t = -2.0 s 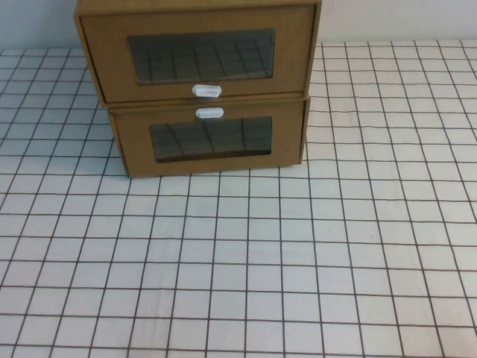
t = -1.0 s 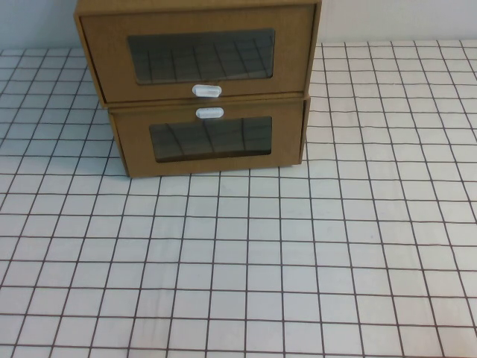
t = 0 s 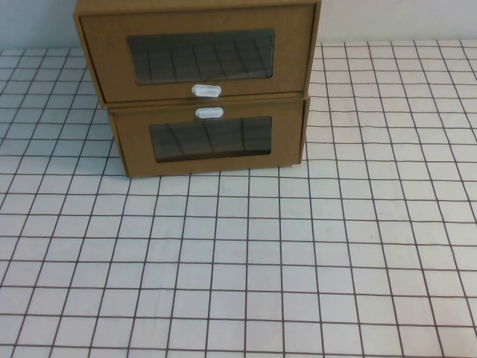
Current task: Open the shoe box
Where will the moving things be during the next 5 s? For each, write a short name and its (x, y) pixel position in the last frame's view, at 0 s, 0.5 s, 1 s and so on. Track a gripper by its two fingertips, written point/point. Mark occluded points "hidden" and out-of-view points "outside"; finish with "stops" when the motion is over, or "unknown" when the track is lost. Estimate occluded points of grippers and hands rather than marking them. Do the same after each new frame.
brown cardboard shoe box drawer with window: (200, 54) (200, 54) (200, 54) (200, 54) (200, 54) (200, 54) (201, 54) (201, 55) (202, 59) (203, 66) (203, 66)
right gripper: outside outside outside outside outside outside outside (335, 184)/(326, 197) (241, 133)/(228, 158) (219, 101)/(209, 126) (213, 97)/(207, 119)

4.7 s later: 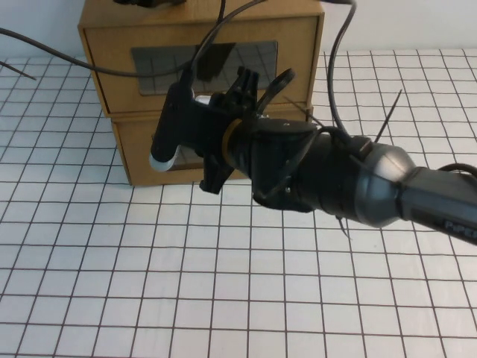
brown cardboard shoe box drawer with window: (203, 66) (203, 66) (203, 66) (203, 66) (204, 67) (206, 74) (209, 98) (208, 117) (205, 122) stops
right gripper: (215, 99)/(208, 123) (212, 95)/(207, 117) (209, 92)/(206, 110) (208, 95)/(206, 104) (210, 99)/(209, 107) (213, 113)/(212, 120) (220, 167)/(219, 174) (218, 212)/(217, 220) (306, 175)/(287, 203) outside outside

